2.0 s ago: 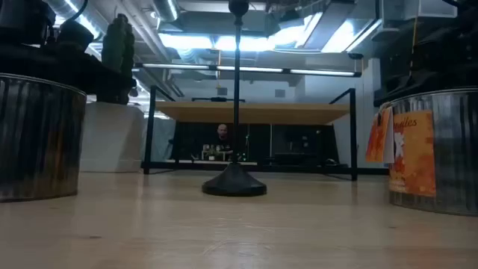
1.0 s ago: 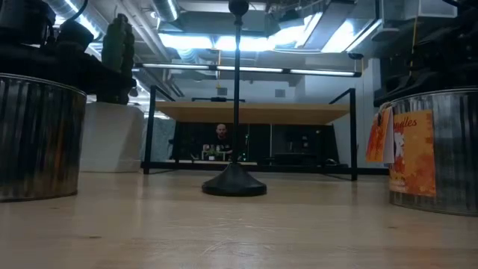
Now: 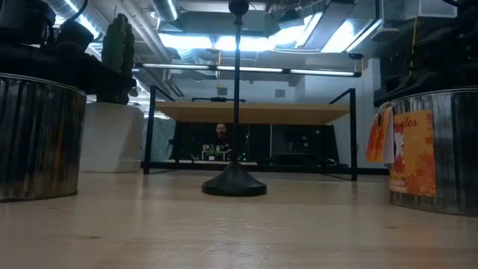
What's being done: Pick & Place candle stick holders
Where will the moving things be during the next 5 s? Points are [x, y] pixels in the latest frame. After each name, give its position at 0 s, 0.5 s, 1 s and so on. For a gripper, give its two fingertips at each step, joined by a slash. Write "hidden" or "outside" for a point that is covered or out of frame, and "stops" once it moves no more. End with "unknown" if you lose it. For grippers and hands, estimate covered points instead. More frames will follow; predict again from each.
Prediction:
robot's right gripper: [378, 102]/[376, 103] [382, 100]/[380, 101] [387, 83]/[385, 85] [419, 9]/[415, 14] outside outside outside outside outside outside outside

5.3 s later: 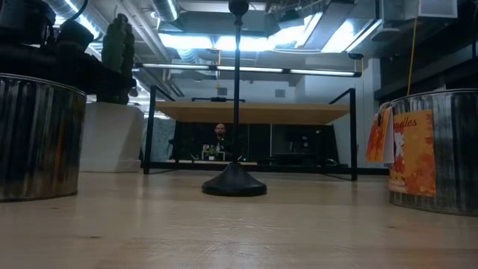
short black candlestick holder: hidden hidden hidden hidden hidden hidden [423, 25] [353, 24] [317, 32] [305, 44] [302, 61]
robot's right gripper: outside outside outside outside outside outside outside outside outside [308, 21]/[308, 22] [300, 49]/[300, 49]

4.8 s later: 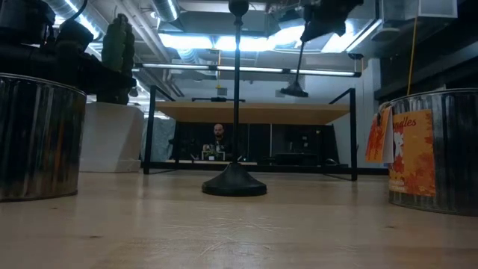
short black candlestick holder: [301, 54] [304, 69] [312, 77] [310, 77] [306, 78] stops
robot's right gripper: [302, 41]/[302, 41] [307, 61]/[307, 61] [312, 65]/[312, 65] [309, 67]/[309, 67] [306, 65]/[310, 68] [316, 60]/[321, 65] [324, 49]/[328, 55] [317, 32]/[319, 41] outside/[316, 11] outside/[319, 0] outside/[308, 1]

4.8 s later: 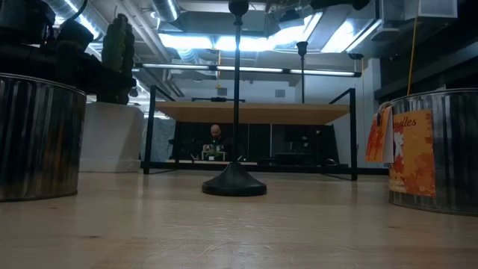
tall black candlestick holder: [236, 98] [236, 98] [236, 98] [236, 98] [236, 98] [236, 98] [235, 97] [236, 96] [235, 96] [237, 72] [243, 48]
robot's right gripper: outside/[313, 3] outside outside outside [240, 29]/[248, 43] [233, 40]/[240, 51] [228, 40]/[230, 44] [228, 42]/[229, 43] [228, 40]/[228, 40] [232, 18]/[232, 19] outside

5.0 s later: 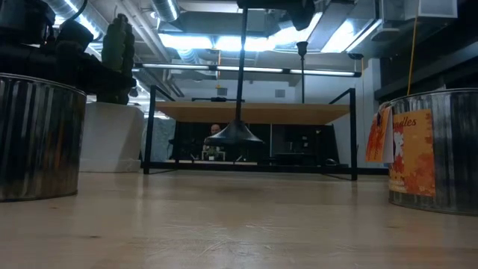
tall black candlestick holder: [243, 48] [251, 40] [255, 36] [259, 24] [274, 16] [282, 22] [291, 29] [299, 35] [302, 43] [306, 50] [310, 57]
robot's right gripper: outside outside outside outside outside outside outside [301, 5]/[301, 5] [301, 19]/[302, 19] [299, 29]/[299, 29] [308, 35]/[308, 35]

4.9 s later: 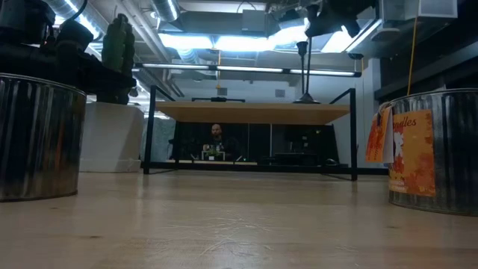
robot's right gripper: [307, 34]/[307, 34] [312, 42]/[312, 42] [311, 42]/[311, 42] [308, 44]/[309, 44] [308, 44]/[309, 44] [308, 44]/[309, 44] [308, 45]/[310, 47] [310, 48]/[312, 50] [320, 56]/[322, 58] [335, 56]/[337, 58] [341, 36]/[341, 40]

